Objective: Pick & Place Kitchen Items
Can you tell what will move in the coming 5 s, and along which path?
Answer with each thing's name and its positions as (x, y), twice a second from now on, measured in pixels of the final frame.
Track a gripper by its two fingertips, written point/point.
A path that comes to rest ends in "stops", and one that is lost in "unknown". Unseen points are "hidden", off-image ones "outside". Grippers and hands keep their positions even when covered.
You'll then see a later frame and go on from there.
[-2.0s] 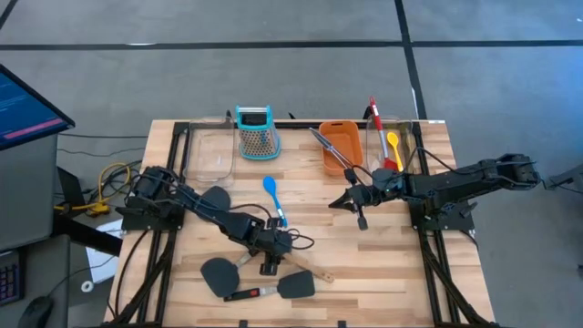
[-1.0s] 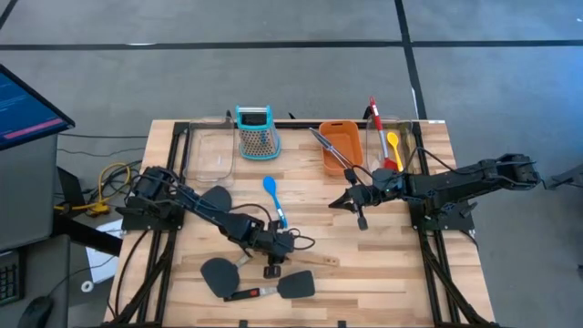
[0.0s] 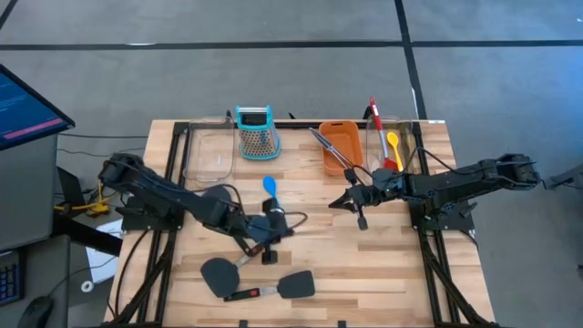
wooden slotted spatula: (290, 219) (262, 178) (233, 133) (213, 115) (209, 122) (210, 133) (212, 141) (216, 149) stops
robot's left gripper: (294, 235)/(294, 235) (273, 191)/(273, 191) (226, 135)/(226, 135) (202, 128)/(202, 128) (210, 129)/(210, 129) (208, 140)/(208, 140) (206, 143)/(210, 145) (213, 133)/(221, 136) (225, 131)/(229, 134) (235, 131)/(236, 131) (253, 166)/(253, 166)

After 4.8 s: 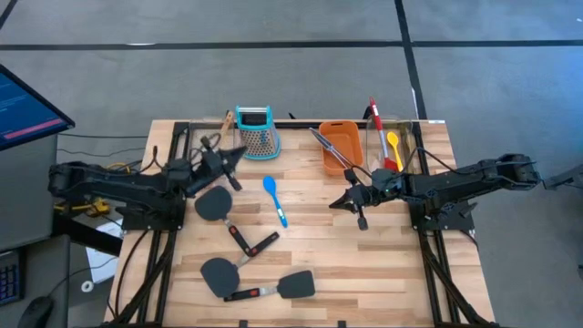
robot's left gripper: (246, 147)/(246, 147) (252, 201)/(253, 201) (248, 217)/(248, 217) (234, 172)/(234, 172) (232, 142)/(232, 142) (224, 148)/(224, 148) (216, 142)/(218, 143) (216, 142)/(226, 147) stops

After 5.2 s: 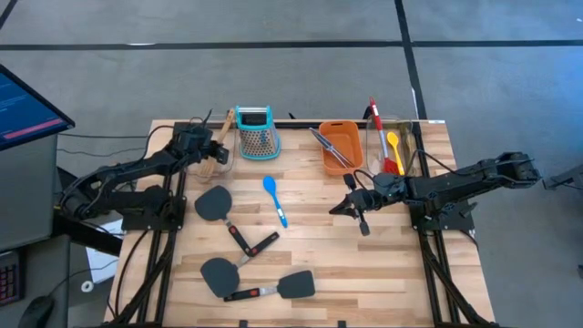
wooden slotted spatula: (218, 146) (220, 146) (217, 145) (215, 145) (214, 144) (214, 143) (214, 143) (215, 144) (213, 138) (211, 128) (214, 124)
robot's left gripper: (217, 143)/(223, 146) (222, 145)/(222, 145) (221, 140)/(221, 140) (226, 138)/(226, 138) (222, 131)/(225, 132) (213, 125)/(222, 129) (212, 135)/(224, 138) (215, 139)/(222, 141) (219, 141)/(221, 142) (215, 124)/(217, 124) (221, 118)/(222, 120)

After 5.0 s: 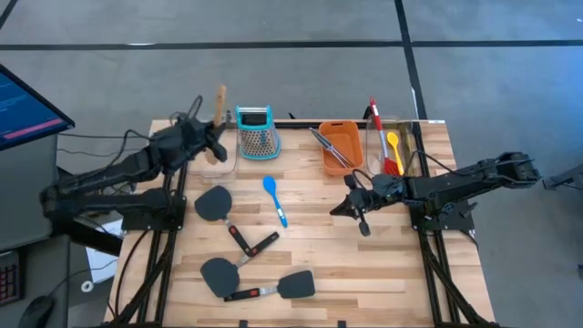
wooden slotted spatula: (216, 126) (255, 155) (285, 178) (293, 185) (294, 186) (297, 190) (298, 190) (295, 190) (297, 188) (309, 182) (329, 171)
robot's left gripper: (223, 120)/(224, 121) (267, 141)/(269, 143) (308, 171)/(309, 173) (311, 174)/(312, 177) (311, 176)/(312, 179) (313, 180)/(314, 182) (314, 181)/(315, 183) (315, 181)/(316, 183) (315, 180)/(317, 185) (313, 171)/(318, 184) (295, 170)/(300, 185)
robot's right gripper: (330, 214)/(330, 214) (329, 205)/(329, 205) (331, 202)/(331, 202) (331, 181)/(331, 181) (306, 195)/(307, 194) (306, 195)/(312, 180) (306, 186)/(310, 176) (307, 181)/(308, 180) (307, 181)/(307, 180) (311, 178)/(312, 177) (326, 169)/(326, 168)

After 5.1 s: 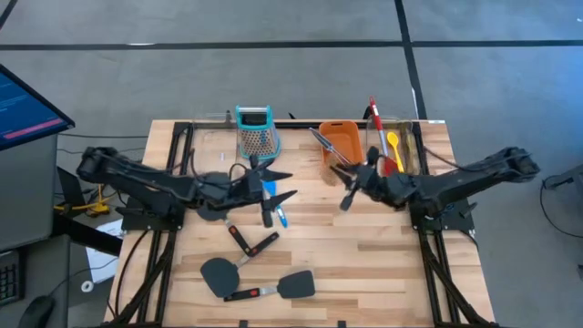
wooden slotted spatula: (332, 169) (378, 139) (391, 136) (385, 138) (378, 140) stops
robot's left gripper: (293, 173)/(297, 188) (291, 183)/(293, 191) (291, 183)/(293, 190) (291, 183)/(293, 190) (291, 183)/(293, 190) (288, 185)/(290, 193) (283, 190)/(284, 197) (285, 193)/(285, 193) (252, 199)/(252, 199) (244, 207)/(244, 207) (245, 193)/(245, 193)
robot's right gripper: (330, 166)/(331, 165) (377, 131)/(378, 130) (391, 127)/(392, 126) (384, 128)/(384, 128) (379, 127)/(387, 126) (369, 148)/(369, 146) (360, 171)/(360, 171) (345, 194)/(345, 194) (327, 206)/(327, 206) (315, 202)/(315, 202) (315, 181)/(315, 181)

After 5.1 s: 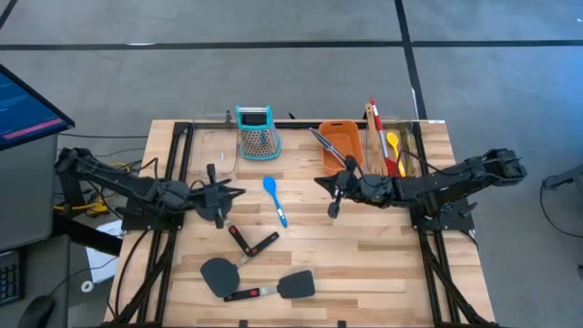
robot's left gripper: (245, 190)/(245, 190) (247, 199)/(247, 199) (245, 210)/(245, 211) (238, 215)/(238, 215) (231, 227)/(231, 227) (232, 219)/(232, 220) (235, 214)/(232, 221) (236, 212)/(230, 226) (237, 212)/(230, 226) (252, 210)/(248, 227) (254, 223)/(248, 237)
robot's right gripper: (315, 180)/(315, 180) (315, 179)/(315, 179) (312, 188)/(312, 188) (312, 192)/(312, 192) (312, 197)/(312, 197) stops

